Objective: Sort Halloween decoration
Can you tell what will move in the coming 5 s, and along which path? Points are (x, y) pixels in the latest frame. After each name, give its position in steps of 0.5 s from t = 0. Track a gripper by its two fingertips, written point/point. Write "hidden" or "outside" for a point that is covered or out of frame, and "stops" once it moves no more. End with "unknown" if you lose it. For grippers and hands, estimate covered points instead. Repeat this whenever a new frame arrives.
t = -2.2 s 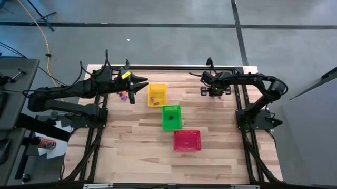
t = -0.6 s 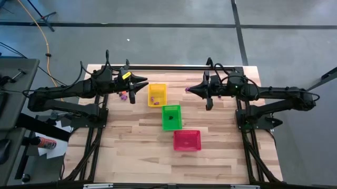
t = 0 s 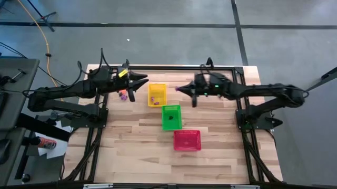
small purple Halloween toy: (177, 89) (160, 94) (156, 95) (154, 97) stops
robot's left gripper: (148, 76)/(149, 79) (147, 73)/(148, 76) (147, 73)/(148, 76) (147, 73)/(148, 76) (147, 73)/(148, 76) (147, 73)/(148, 76) (148, 77)/(149, 81) (149, 83)/(149, 86) (152, 87)/(152, 90) stops
robot's right gripper: (177, 90)/(177, 90) (159, 94)/(159, 94) (158, 95)/(158, 95) (158, 95)/(159, 94) (157, 93)/(159, 89) (180, 87)/(181, 82) (192, 91)/(192, 85) (193, 100)/(193, 95) (192, 94)/(191, 89) stops

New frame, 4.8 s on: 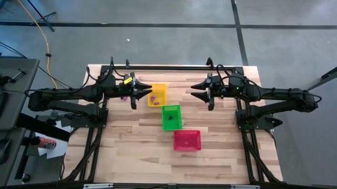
small purple Halloween toy: (125, 98) (125, 98) (125, 98) (125, 98) (125, 98) (125, 98) (125, 98) (125, 98) hidden hidden (148, 81)
robot's left gripper: (152, 87)/(152, 90) (152, 87)/(152, 90) (152, 87)/(152, 90) (146, 80)/(147, 82) (128, 88)/(130, 89) (125, 95)/(128, 97) (125, 96)/(128, 97) (124, 99)/(127, 100) (124, 103)/(126, 104) (130, 103)/(130, 103) (149, 77)/(149, 77)

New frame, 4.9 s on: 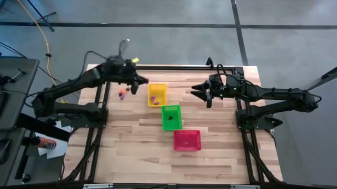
small purple Halloween toy: (147, 81) (151, 82) (155, 84) (157, 81) hidden hidden hidden (158, 98) stops
robot's left gripper: (148, 80)/(148, 80) (153, 85)/(153, 85) (154, 84)/(154, 84) (159, 80)/(159, 81) (160, 92)/(160, 93) (159, 96)/(159, 97) (158, 97)/(159, 99) (159, 88)/(161, 92) (162, 79)/(162, 86) (154, 80)/(155, 86) (153, 80)/(155, 86)
robot's right gripper: (191, 92)/(192, 87) (192, 88)/(192, 82) (192, 88)/(192, 82) (192, 88)/(192, 82) (192, 88)/(192, 83) (192, 86)/(193, 80) stops

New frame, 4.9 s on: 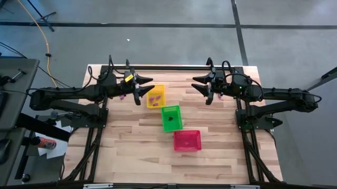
small purple Halloween toy: (220, 96) (220, 96) (220, 96) (220, 96) (220, 96) (220, 96) hidden (220, 96) (220, 96) (208, 95) (193, 92)
robot's right gripper: (192, 84)/(193, 79) (192, 84)/(193, 79) (193, 81)/(194, 76) (193, 81)/(194, 76) (192, 82)/(194, 78) (194, 86)/(197, 83) (217, 99)/(223, 97) (217, 95)/(223, 94) (217, 97)/(222, 96) (218, 100)/(218, 99) (191, 92)/(191, 92)

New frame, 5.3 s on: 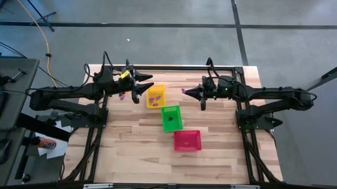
small purple Halloween toy: (184, 91) (175, 91) (158, 88) (155, 91) (156, 95) (159, 100) stops
robot's left gripper: (153, 77)/(154, 83) (152, 75)/(153, 81) (152, 75)/(153, 81) (151, 74)/(152, 80) (150, 74)/(151, 80) (150, 73)/(151, 80) (149, 73)/(151, 79) (150, 74)/(151, 80) (151, 76)/(152, 82) (150, 86)/(151, 90) (124, 88)/(129, 89)
robot's right gripper: (185, 92)/(185, 92) (178, 92)/(178, 92) (159, 90)/(159, 90) (157, 90)/(157, 90) (157, 93)/(157, 93) (160, 92)/(161, 87) (190, 102)/(191, 97) (195, 93)/(196, 86) stops

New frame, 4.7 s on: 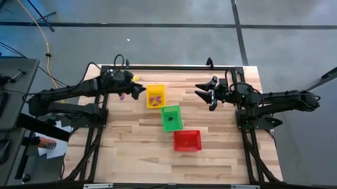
small purple Halloween toy: (122, 97) (122, 97) (122, 97) (122, 97) hidden (142, 93) (144, 91) (147, 88) (151, 81) (157, 81) (158, 95)
robot's left gripper: (141, 86)/(145, 88) (119, 93)/(125, 94) (117, 95)/(123, 97) (119, 97)/(124, 99) (123, 101)/(123, 101) (137, 98)/(137, 98) (153, 86)/(153, 86) (150, 87)/(150, 88) (150, 86)/(150, 86) (154, 83)/(154, 83) (155, 96)/(155, 96)

